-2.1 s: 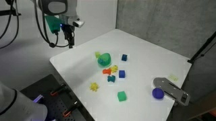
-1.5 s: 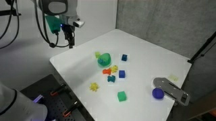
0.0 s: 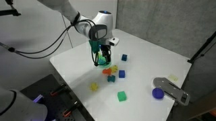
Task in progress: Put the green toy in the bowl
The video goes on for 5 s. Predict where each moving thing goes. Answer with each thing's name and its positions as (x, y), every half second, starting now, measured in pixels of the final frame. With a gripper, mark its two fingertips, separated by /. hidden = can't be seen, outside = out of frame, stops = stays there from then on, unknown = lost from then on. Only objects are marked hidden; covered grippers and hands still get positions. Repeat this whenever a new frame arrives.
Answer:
dark teal-green toy animal: (111, 79) (111, 79) (111, 79) (111, 79) (111, 79) (111, 78) (112, 75) (113, 72) (113, 68) (110, 62) (107, 56)
gripper: (107, 64)/(104, 57) (114, 71)/(111, 64) (115, 76)/(112, 69) (116, 79)/(113, 72) (115, 79)/(113, 73) (114, 80)/(113, 73) (114, 80)/(113, 76) (115, 77)/(114, 74) (116, 69)/(116, 67) (115, 59)/(114, 57) (110, 55)/(109, 53)

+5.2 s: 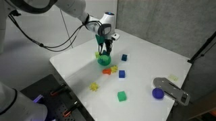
dark teal-green toy animal: (106, 53) (103, 54) (104, 56) (109, 59) (111, 60) stops
translucent green bowl: (104, 60) (104, 60) (104, 60) (108, 60) stops
small blue toy: (101, 61) (101, 61) (101, 61) (104, 61) stops
gripper: (108, 54)/(108, 52) (106, 55)/(105, 53) (106, 57)/(106, 56) (109, 60)/(107, 56) (109, 59)/(107, 54) (110, 55)/(107, 51) (109, 55)/(106, 50) (102, 57)/(99, 52) (97, 58)/(92, 52) (93, 51)/(88, 45) (83, 41)/(79, 34)

